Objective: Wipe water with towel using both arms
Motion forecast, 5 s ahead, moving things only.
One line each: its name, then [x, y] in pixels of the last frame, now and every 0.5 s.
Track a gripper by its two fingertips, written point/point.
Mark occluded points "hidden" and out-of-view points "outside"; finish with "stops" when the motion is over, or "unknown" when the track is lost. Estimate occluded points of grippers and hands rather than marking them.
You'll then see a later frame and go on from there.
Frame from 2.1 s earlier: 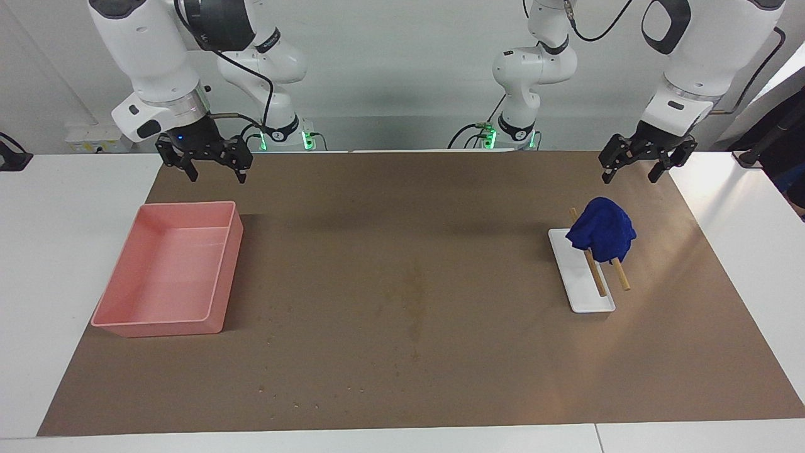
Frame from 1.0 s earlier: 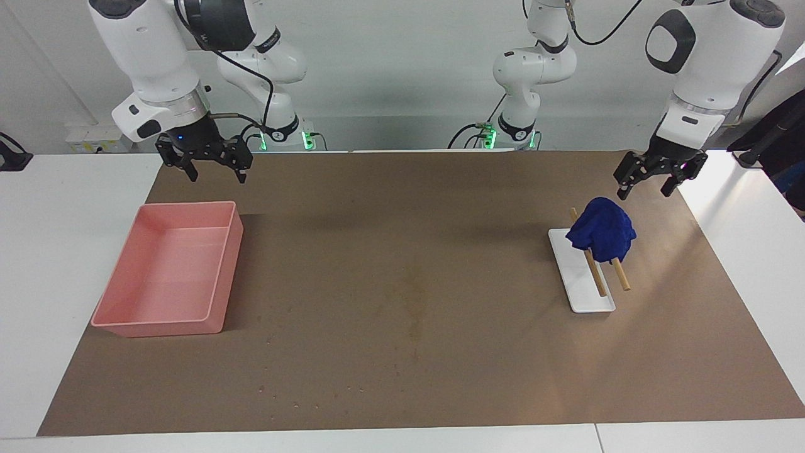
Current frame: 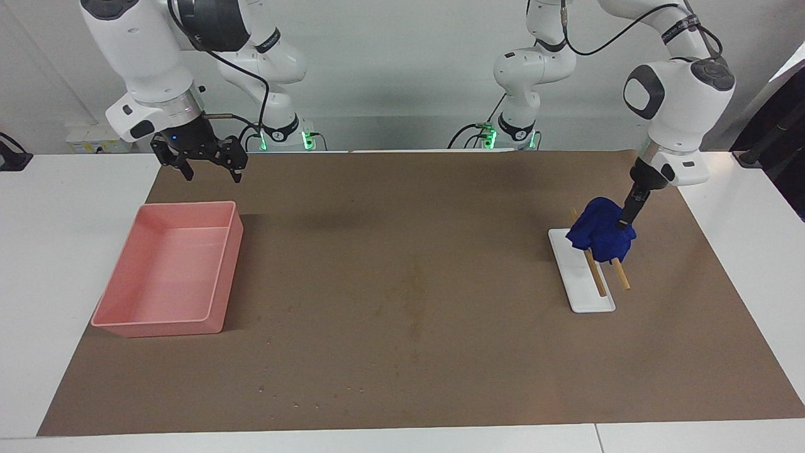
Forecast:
blue towel: [602, 229] [602, 229] [598, 230] [550, 226] [479, 213] [438, 195] [404, 178] [396, 174] [398, 174] [400, 185] [379, 227]
robot's left gripper: [621, 234]/[625, 209] [613, 238]/[613, 217] [602, 231]/[601, 224] [561, 227]/[559, 220] [489, 211]/[486, 205] [457, 189]/[451, 183] [414, 168]/[408, 162] [401, 161]/[395, 155] [411, 167]/[399, 155] [490, 194]/[464, 169] [550, 198]/[542, 173]
robot's right gripper: [192, 176]/[237, 178] [192, 176]/[236, 178] [197, 175]/[241, 178] [224, 175]/[263, 180] [289, 167]/[319, 179] [359, 164]/[373, 186] [386, 157]/[400, 180] [388, 159]/[401, 181] [393, 173]/[395, 178] [391, 177]/[393, 180] [370, 228]/[372, 231]

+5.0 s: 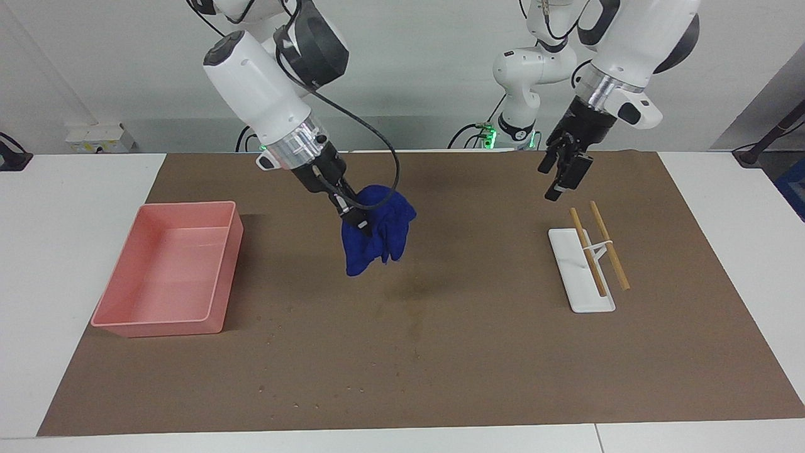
blue towel: [379, 228] [388, 303] [411, 330] [418, 330] [424, 313] [404, 285] [381, 275] [375, 275] [410, 259] [419, 247] [416, 238]
robot's left gripper: [551, 198]/[543, 173] [572, 192]/[584, 173] [579, 170]/[614, 163] [583, 180]/[625, 175] [595, 178]/[639, 174] [595, 175]/[638, 170] [604, 179]/[647, 174] stops
robot's right gripper: [370, 229]/[372, 232] [382, 304]/[385, 307] [410, 329]/[413, 331] [424, 322]/[428, 324] [416, 298]/[420, 299] [396, 271]/[400, 272] [370, 269]/[374, 269] [358, 274]/[362, 274] [417, 249]/[421, 249] [432, 236]/[436, 236] [412, 228]/[416, 229]

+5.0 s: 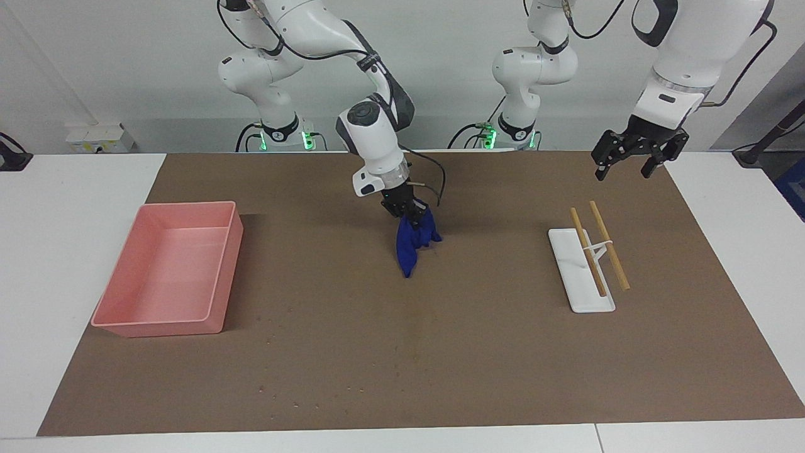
blue towel: [416, 238] [381, 243] [273, 233] [183, 236] [183, 247] stops
robot's right gripper: [412, 228]/[416, 229] [378, 233]/[382, 234] [267, 223]/[272, 224] [173, 229]/[177, 230] [176, 243]/[189, 248] [173, 229]/[209, 234] [196, 202]/[240, 203] [197, 174]/[244, 176] [189, 171]/[235, 174] stops

